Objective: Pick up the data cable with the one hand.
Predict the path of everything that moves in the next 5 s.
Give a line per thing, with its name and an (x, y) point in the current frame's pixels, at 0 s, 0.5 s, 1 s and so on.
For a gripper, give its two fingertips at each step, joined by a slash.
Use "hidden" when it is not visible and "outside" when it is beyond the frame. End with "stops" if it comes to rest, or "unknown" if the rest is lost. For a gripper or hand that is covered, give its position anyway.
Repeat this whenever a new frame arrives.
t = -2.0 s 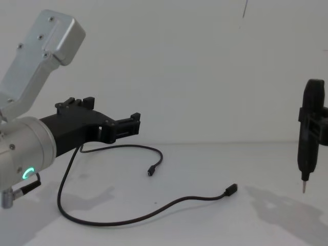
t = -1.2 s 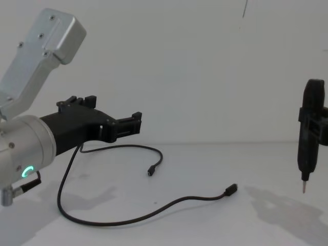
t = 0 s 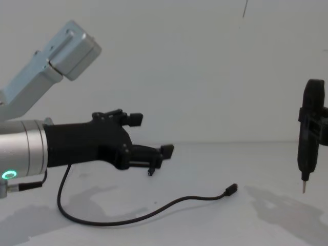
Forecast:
black data cable: (128, 189) (128, 189) (128, 189) (128, 189) (128, 189) (128, 189) (128, 189) (129, 190) (130, 190) (131, 190) (128, 181)
left gripper: (139, 119)/(170, 150) (152, 157)/(176, 193) (154, 176)/(179, 213) (155, 184)/(181, 218) (154, 188)/(182, 219) (152, 191)/(180, 218) (162, 190)/(192, 212) (183, 195)/(205, 211) (194, 200)/(202, 207) (195, 198)/(197, 203) (182, 180)/(183, 186)

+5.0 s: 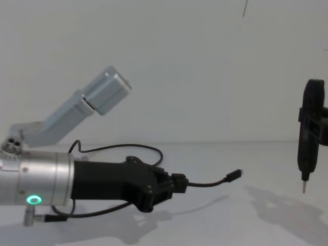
black data cable: (128, 181) (120, 178) (117, 177) stops
black test pen: (310, 130) (311, 126) (312, 114) (307, 96) (291, 97) (280, 103) (270, 108) (261, 114) (257, 115) (255, 115) (254, 115)
left gripper: (182, 180)/(183, 186) (169, 175)/(171, 181) (164, 172)/(165, 179) (161, 171)/(163, 178) stops
right gripper: (302, 115)/(312, 125) (303, 110)/(313, 120) (306, 98)/(316, 108) (304, 78)/(313, 85) (290, 78)/(299, 81) (279, 83)/(289, 87) (269, 89)/(279, 92) (260, 95)/(269, 98) (256, 96)/(266, 99) (254, 96)/(263, 98) (254, 96)/(262, 98)

